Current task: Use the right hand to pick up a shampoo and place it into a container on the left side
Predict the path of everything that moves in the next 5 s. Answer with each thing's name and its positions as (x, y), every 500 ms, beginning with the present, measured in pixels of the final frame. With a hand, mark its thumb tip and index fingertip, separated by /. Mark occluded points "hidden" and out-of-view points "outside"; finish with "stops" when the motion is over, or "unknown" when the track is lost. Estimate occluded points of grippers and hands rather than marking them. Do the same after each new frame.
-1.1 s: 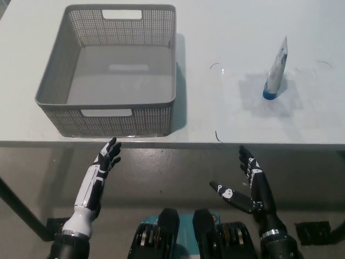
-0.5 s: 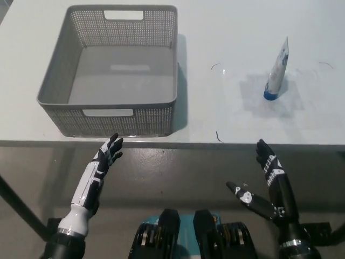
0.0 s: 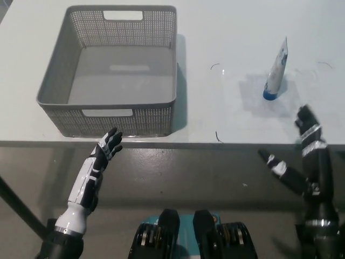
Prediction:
white shampoo tube with blue cap: (277, 71) (277, 71) (277, 71) (277, 71) (278, 70) (273, 69) (275, 77) (269, 52) (227, 10) (164, 6) (141, 38)
left robot hand: (99, 144)/(115, 128) (98, 151)/(115, 133) (97, 155)/(114, 138) (97, 158)/(115, 141) (97, 163)/(114, 146) (97, 167)/(115, 150) (98, 167)/(116, 150) (99, 167)/(116, 150) (99, 167)/(116, 150) (100, 166)/(118, 149) (101, 167)/(119, 150)
right robot hand: (260, 151)/(306, 105) (279, 92)/(327, 49) (271, 73)/(308, 44) (266, 67)/(297, 48) (259, 70)/(290, 56) (260, 59)/(278, 49) (263, 60)/(266, 46) (254, 37)/(259, 12) outside outside (119, 10)/(120, 1)

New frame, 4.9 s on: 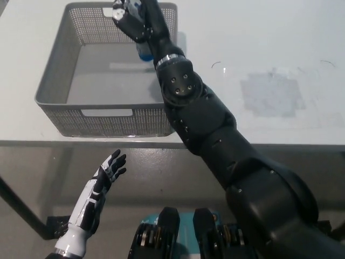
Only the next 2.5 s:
white shampoo tube with blue cap: (139, 27) (153, 81) (121, 96) (114, 99) stops
left robot hand: (101, 167)/(119, 150) (102, 166)/(120, 149) (102, 166)/(121, 150) (103, 169)/(121, 152) (101, 180)/(119, 163) (96, 194)/(114, 178)
right robot hand: (116, 6)/(119, 0) (132, 23)/(126, 5) (128, 19)/(146, 1) (174, 15)/(205, 7) (230, 96)/(264, 55) (250, 178)/(278, 142)

